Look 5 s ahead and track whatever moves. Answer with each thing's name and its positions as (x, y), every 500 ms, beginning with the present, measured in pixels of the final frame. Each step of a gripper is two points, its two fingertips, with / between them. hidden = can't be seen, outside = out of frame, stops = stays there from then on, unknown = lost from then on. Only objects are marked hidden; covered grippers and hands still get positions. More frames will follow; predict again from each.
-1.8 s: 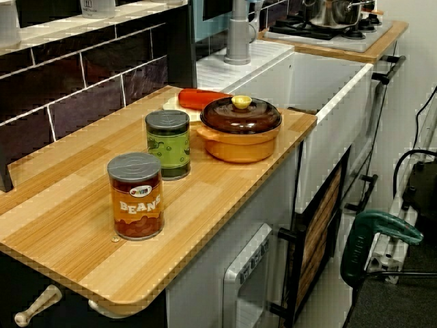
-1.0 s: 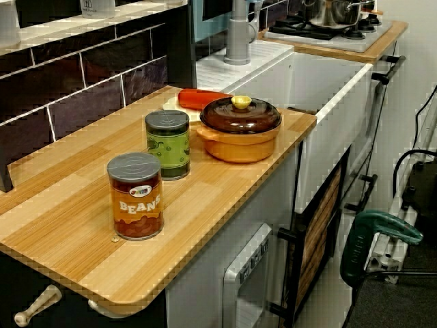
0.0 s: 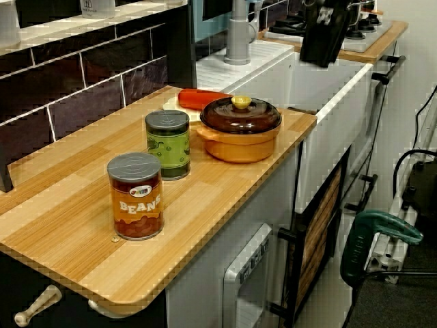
orange pot: (240, 135) (240, 135) (240, 135) (240, 135) (240, 135) (240, 135) (240, 135) (228, 132) (208, 127) (192, 123) (188, 121)
brown transparent lid with yellow knob: (241, 115) (241, 115) (241, 115) (241, 115) (241, 115) (241, 115) (241, 115) (229, 112) (208, 107) (191, 103) (186, 102)
black robot gripper: (313, 64)/(323, 59) (318, 97)/(324, 93) (323, 121)/(327, 118) (323, 130)/(327, 126) (320, 136)/(324, 132) (314, 141)/(318, 137) (295, 139)/(300, 135) (275, 134)/(279, 131) (252, 128)/(256, 125) (232, 122)/(236, 119) (227, 115)/(231, 112)

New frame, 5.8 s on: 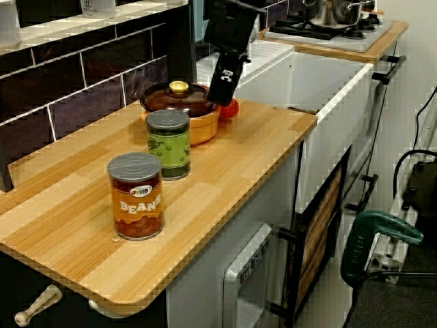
black robot gripper: (217, 104)/(221, 100) (229, 86)/(239, 81) (240, 68)/(256, 61) (221, 58)/(245, 50) (183, 53)/(214, 46) (171, 65)/(203, 56) (170, 74)/(201, 65) (169, 82)/(198, 73) (171, 87)/(196, 79) (174, 90)/(193, 84) (176, 86)/(192, 82)

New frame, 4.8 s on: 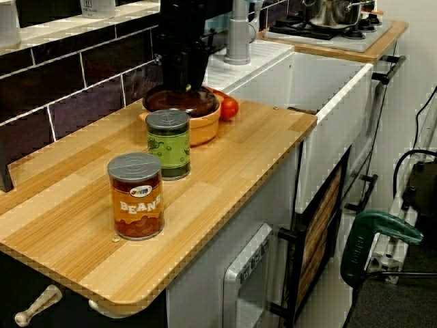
brown transparent lid with yellow knob: (181, 101) (184, 87) (174, 78) (145, 78) (117, 77) (91, 88) (66, 106) (47, 128) (48, 161) (50, 194) (49, 204)
black robot gripper: (175, 92)/(192, 87) (177, 77)/(193, 73) (167, 69)/(183, 64) (139, 67)/(156, 62) (111, 66)/(130, 61) (84, 77)/(103, 71) (59, 95)/(78, 88) (38, 113)/(57, 105) (34, 132)/(57, 120) (31, 151)/(56, 134) (29, 156)/(60, 134)

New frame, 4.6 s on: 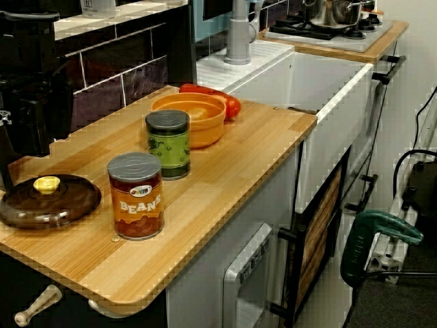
black robot gripper: (30, 155)/(56, 137) (29, 156)/(61, 133) (38, 159)/(73, 135) (50, 163)/(88, 138) (62, 168)/(103, 142) (68, 174)/(111, 146) (70, 182)/(114, 152) (67, 193)/(115, 161) (75, 211)/(124, 178) (82, 220)/(127, 191) (87, 223)/(124, 200)

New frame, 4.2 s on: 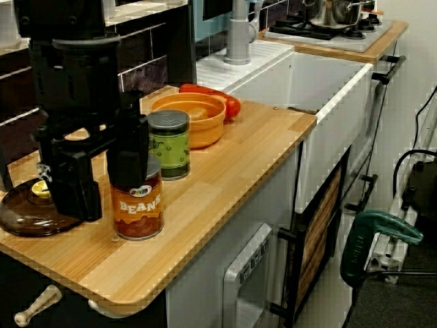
orange beans can: (137, 196) (137, 196) (137, 196) (137, 196) (137, 196) (138, 194) (140, 191) (144, 186) (156, 179) (168, 173) (179, 167)
black robot gripper: (79, 219)/(128, 186) (84, 221)/(125, 195) (89, 224)/(122, 203) (93, 227)/(119, 212) (98, 227)/(116, 218) (104, 219)/(118, 212) (111, 207)/(124, 200) (119, 196)/(131, 190) (135, 193)/(147, 187) (148, 186)/(160, 179) (160, 175)/(171, 168)

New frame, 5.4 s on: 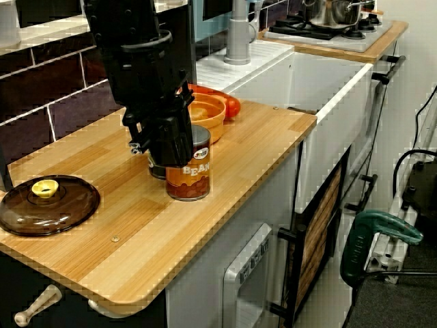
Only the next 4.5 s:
orange beans can: (188, 163) (194, 161) (200, 158) (207, 154) (210, 151) (211, 148) stops
black robot gripper: (169, 166)/(180, 160) (175, 162)/(186, 156) (185, 158)/(195, 152) (199, 155)/(208, 149) (209, 154)/(218, 148) (218, 154)/(227, 147) (225, 150)/(235, 141) (228, 140)/(242, 126) (239, 120)/(257, 103) (257, 91)/(279, 74)

